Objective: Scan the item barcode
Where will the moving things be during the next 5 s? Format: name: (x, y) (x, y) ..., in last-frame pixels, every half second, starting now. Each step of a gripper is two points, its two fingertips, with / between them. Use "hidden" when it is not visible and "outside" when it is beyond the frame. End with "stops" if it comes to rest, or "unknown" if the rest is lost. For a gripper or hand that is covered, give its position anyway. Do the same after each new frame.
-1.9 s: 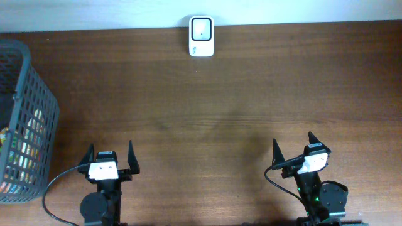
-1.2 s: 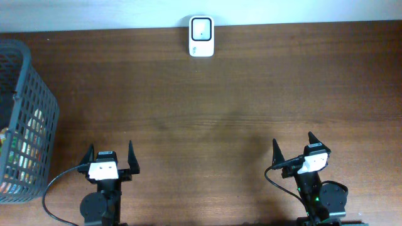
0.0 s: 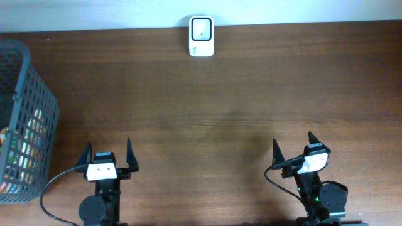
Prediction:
green juice carton: (5, 138) (5, 138) (5, 138) hidden (5, 138) (5, 138) hidden hidden hidden (170, 68) (203, 92)
robot's left gripper: (91, 142)/(127, 139) (93, 136)/(131, 136) (92, 91)/(130, 96) (90, 53)/(126, 54) outside outside outside/(24, 132) (14, 147)/(21, 141) outside (136, 42)/(144, 42) (227, 105)/(232, 105)

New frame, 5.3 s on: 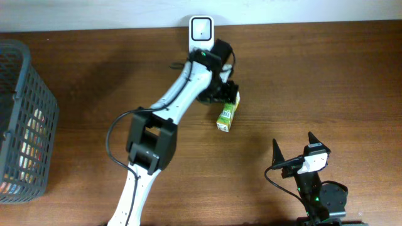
pale yellow snack bag: (29, 143) (29, 143) (29, 143) (29, 142) (29, 141) (37, 142) (38, 143) (38, 143) (25, 128) (64, 90) (161, 96)
orange tissue pack: (8, 187) hidden hidden hidden hidden (2, 175) (2, 175) (2, 175) (2, 175) hidden (2, 175)
grey plastic basket: (24, 121) (24, 121) (24, 121) (24, 121) (24, 121) (31, 121) stops
robot's left gripper: (218, 102)/(238, 103) outside/(26, 26) outside/(7, 116) (12, 135)/(34, 121) outside/(21, 132) (24, 135)/(49, 122) (30, 140)/(57, 127) (30, 140)/(57, 129) (39, 127)/(41, 125) (27, 21)/(30, 20) (189, 89)/(191, 90)

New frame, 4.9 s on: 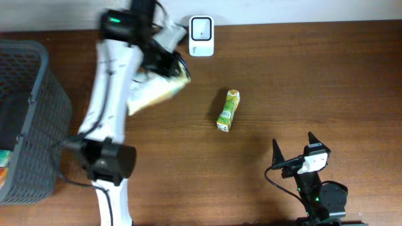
pale yellow snack bag: (157, 88) (175, 126) stops
teal tissue pack: (3, 158) (3, 158) (3, 158) (3, 158) (3, 158) hidden hidden hidden (175, 95) (191, 103) (212, 113)
robot's left gripper: (175, 68)/(177, 69) (183, 91)/(206, 103) (58, 34)/(97, 29) outside outside/(16, 128) outside/(18, 141) (7, 154)/(7, 154) outside (150, 64)/(150, 64) (206, 106)/(217, 111) (130, 49)/(165, 53)

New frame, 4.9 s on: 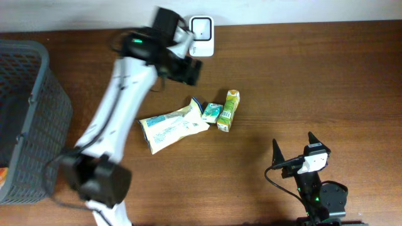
orange tissue pack: (2, 175) hidden hidden hidden hidden hidden (11, 129) hidden hidden (208, 102) (208, 102)
robot's left gripper: (167, 64)/(197, 72) outside outside/(22, 144) (4, 180)/(19, 168) outside/(7, 163) (5, 173)/(5, 173) (4, 75)/(4, 75) (185, 71)/(185, 71) (210, 96)/(230, 107) (110, 48)/(147, 51) (28, 75)/(66, 63)

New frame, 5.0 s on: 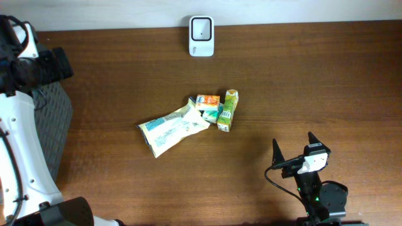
green juice carton: (228, 110) (228, 110) (228, 110) (228, 110) (228, 110) (228, 110) (230, 112) (236, 117) (228, 114) (221, 114) (223, 121)
teal tissue pack: (212, 113) (212, 113) (212, 113) (212, 113) (212, 113) (212, 113) (212, 112) (212, 111) (212, 110) (210, 105) (211, 102)
orange tissue pack: (208, 102) (208, 102) (208, 102) (208, 102) (208, 102) (208, 102) (208, 102) (207, 101) (207, 100) (200, 93) (198, 90)
robot's left gripper: (28, 75)/(66, 63) (21, 68)/(60, 58) stops
robot's right gripper: (275, 140)/(308, 133) (275, 140)/(308, 133) (275, 140)/(308, 133) (274, 140)/(306, 132) (253, 136)/(277, 122) (236, 108)/(249, 115) (219, 117)/(234, 123) (238, 122)/(246, 124) (236, 116)/(247, 116) (229, 100)/(246, 104) (229, 106)/(246, 108)

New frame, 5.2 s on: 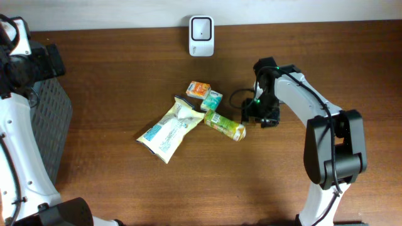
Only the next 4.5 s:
green juice carton: (225, 125) (224, 127) (232, 121) (232, 122) (230, 128) (228, 129) (223, 119) (218, 102) (224, 23) (210, 15)
robot's right gripper: (242, 125)/(260, 127) (211, 137)/(227, 131) (252, 125)/(253, 125) (219, 140)/(240, 131) (220, 142)/(246, 134) (235, 140)/(235, 140) (217, 125)/(217, 124) (211, 116)/(211, 116) (230, 42)/(230, 42) (220, 25)/(220, 25)

